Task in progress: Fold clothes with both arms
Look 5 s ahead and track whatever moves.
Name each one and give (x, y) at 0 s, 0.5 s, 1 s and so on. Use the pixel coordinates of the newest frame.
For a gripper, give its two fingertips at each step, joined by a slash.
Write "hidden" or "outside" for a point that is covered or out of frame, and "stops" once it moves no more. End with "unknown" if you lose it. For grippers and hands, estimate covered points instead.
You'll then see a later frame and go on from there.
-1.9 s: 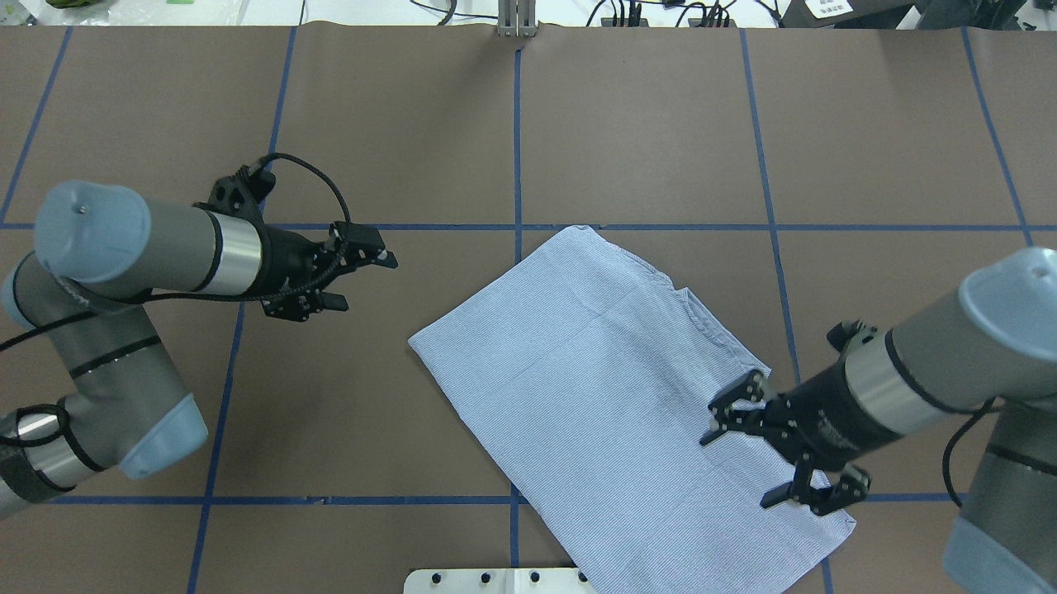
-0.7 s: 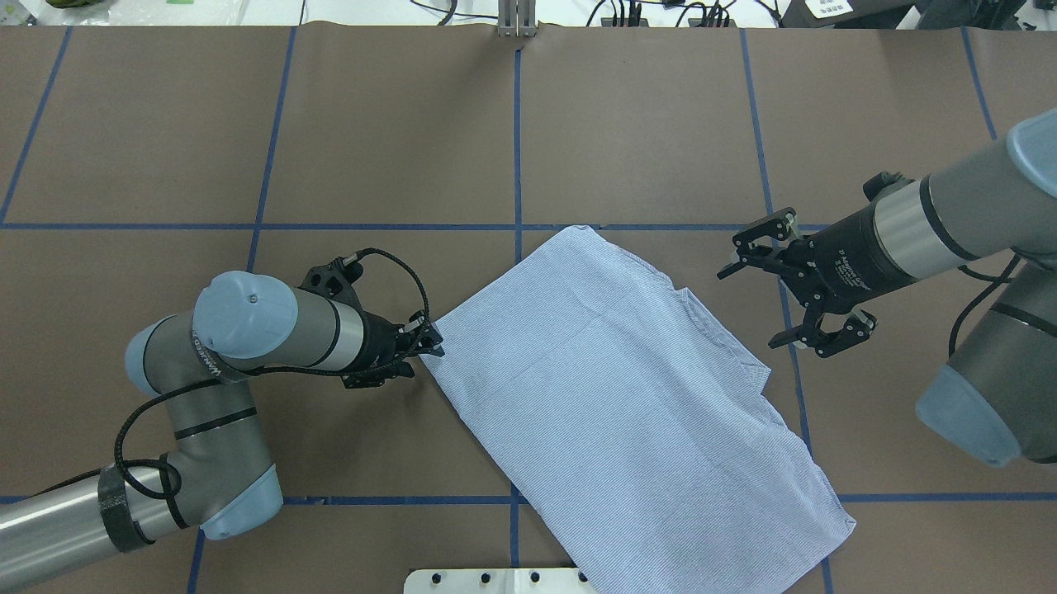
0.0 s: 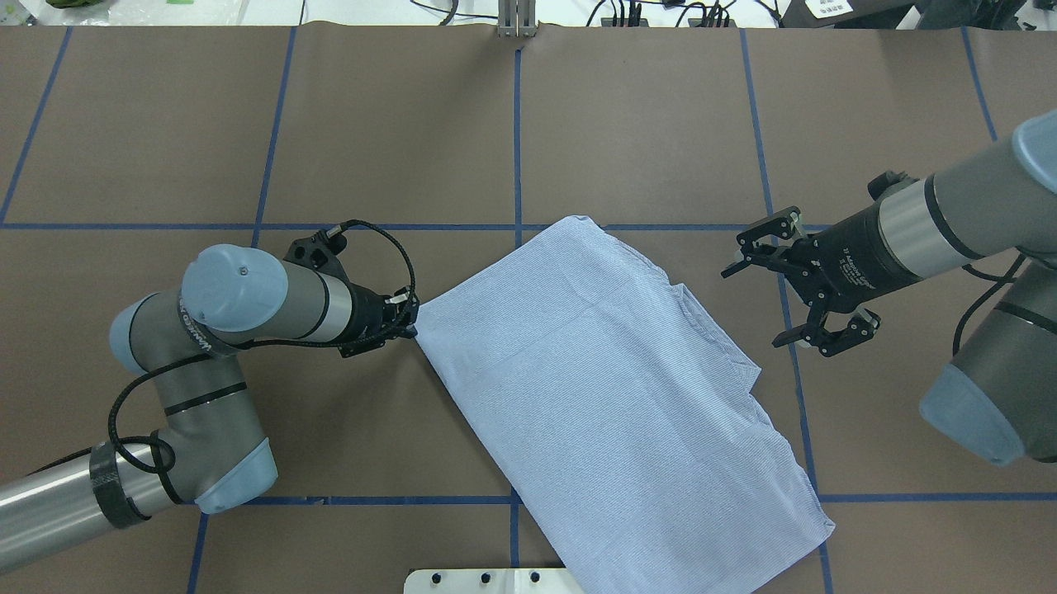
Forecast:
light blue striped shirt: (619, 411) (581, 379) (542, 337) (519, 312) stops
robot's left gripper: (412, 329)/(413, 329) (401, 250)/(402, 250) (398, 152)/(399, 152) (390, 131)/(412, 118) (351, 147)/(392, 124) (339, 151)/(379, 127) stops
robot's right gripper: (726, 276)/(773, 339) (728, 278)/(775, 340) (722, 276)/(769, 338) (670, 285)/(715, 342) (603, 348)/(645, 400) (581, 392)/(617, 447) (583, 409)/(617, 464) (587, 419)/(621, 473) (591, 427)/(626, 480) (592, 438)/(622, 487) (601, 456)/(612, 474)

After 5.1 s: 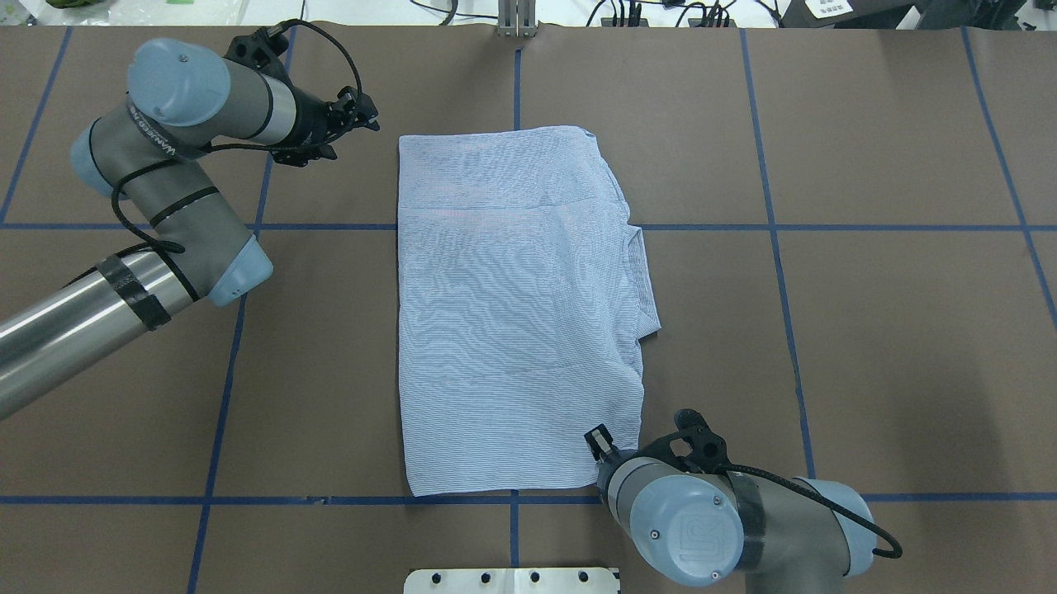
light blue striped shirt: (519, 312) (519, 312) (519, 312) (519, 314) (519, 314) (519, 314) (519, 314) (519, 315) (519, 310) (519, 298) (520, 287)
robot's left gripper: (336, 151)/(376, 126) (328, 161)/(366, 133) (333, 261)/(367, 224) (373, 395)/(407, 356) (392, 465)/(422, 429) (399, 488)/(423, 460) (409, 494)/(422, 480) (415, 492)/(419, 487) (416, 491)/(417, 490) (411, 444)/(412, 444) (410, 292)/(410, 291)
robot's right gripper: (603, 459)/(610, 471) (602, 462)/(603, 463) (600, 464)/(600, 465) (598, 468)/(599, 469) (598, 468)/(599, 469) (599, 468)/(599, 469) (598, 468)/(599, 469) (598, 468)/(599, 469) (606, 488)/(606, 489) (634, 451)/(634, 453) (626, 333)/(626, 334)

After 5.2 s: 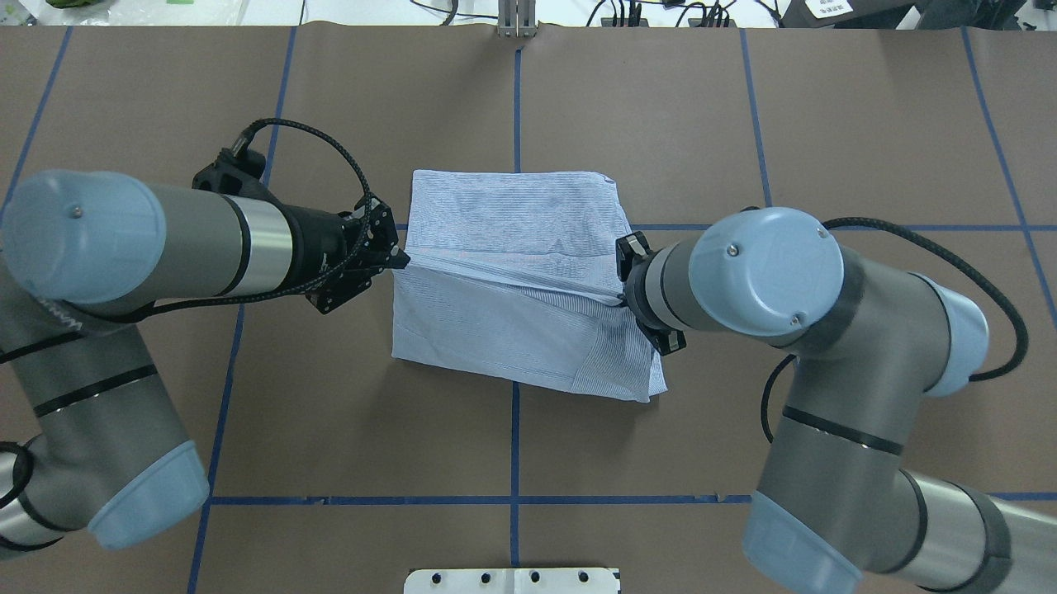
light blue striped shirt: (520, 282) (519, 272) (514, 259) (520, 242) (526, 225) (530, 214) stops
robot's left gripper: (404, 258)/(404, 258) (413, 200)/(413, 199) (426, 175)/(426, 175) (435, 162)/(436, 161) (433, 144)/(434, 143) (406, 130)/(427, 109) (378, 122)/(418, 84) (291, 122)/(339, 103) (114, 112)/(167, 119) outside outside
robot's right gripper: (625, 298)/(626, 299) (608, 244)/(609, 246) (589, 211)/(590, 213) (579, 181)/(579, 182) (589, 171)/(590, 172) (604, 139)/(614, 152) (622, 101)/(659, 143) (710, 97)/(761, 129) (861, 100)/(920, 116) (1030, 153)/outside outside

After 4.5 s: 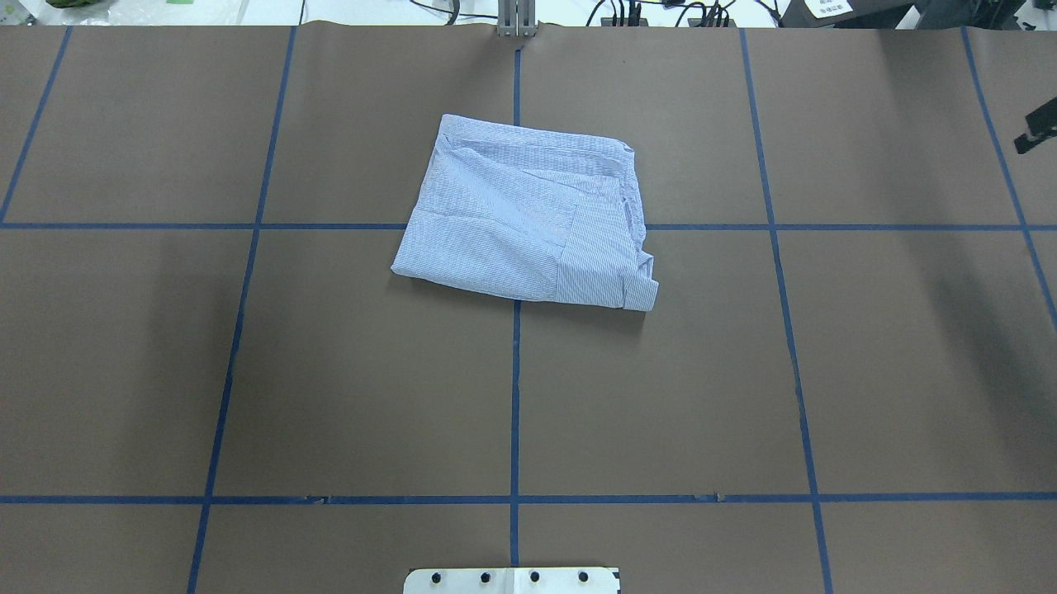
robot's right gripper: (1022, 150)/outside outside outside outside outside outside outside outside outside outside outside

